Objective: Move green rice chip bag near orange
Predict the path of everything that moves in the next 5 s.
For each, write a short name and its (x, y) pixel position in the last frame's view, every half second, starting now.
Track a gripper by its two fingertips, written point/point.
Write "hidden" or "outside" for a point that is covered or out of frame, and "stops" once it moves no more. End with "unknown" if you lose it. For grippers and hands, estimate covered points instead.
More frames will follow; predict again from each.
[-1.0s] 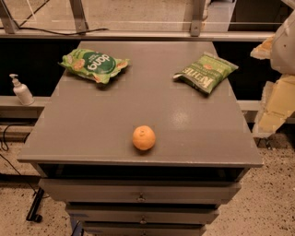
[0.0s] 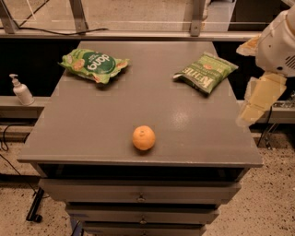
green Dang rice chip bag: (94, 65) (94, 65) (94, 65) (94, 65) (94, 65) (94, 65) (94, 65) (94, 65) (94, 65) (91, 68) (100, 65)
robot gripper with yellow fingers: (241, 124)/(237, 51) (199, 112)/(202, 46) (158, 100)/(166, 41) (130, 92)/(142, 38) (129, 91)/(142, 37) (110, 83)/(132, 40) (97, 79)/(121, 43) (86, 77)/(110, 45) (75, 76)/(98, 48) (80, 74)/(93, 59) (93, 69)/(101, 61)

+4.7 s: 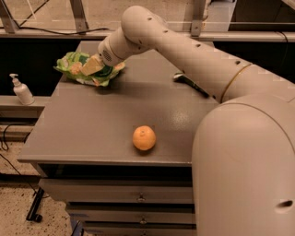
green Dang rice chip bag: (90, 69) (105, 63) (120, 58) (135, 60) (152, 77) (169, 95) (177, 112) (182, 122) (184, 125) (183, 127) (182, 128)
robot gripper with yellow fingers: (82, 73)/(92, 63) (98, 67)/(105, 59) (114, 61)/(119, 56) (130, 62)/(133, 59) (145, 79)/(149, 75) (161, 96)/(165, 92) (169, 113)/(172, 109) (173, 123)/(176, 118) (174, 127)/(177, 121) (171, 129)/(178, 118) (164, 138)/(182, 106)

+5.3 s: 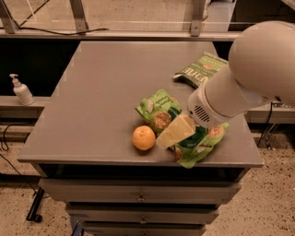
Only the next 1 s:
robot gripper with yellow fingers: (159, 145)/(185, 98) (166, 142)/(197, 89) (184, 127)/(221, 77)

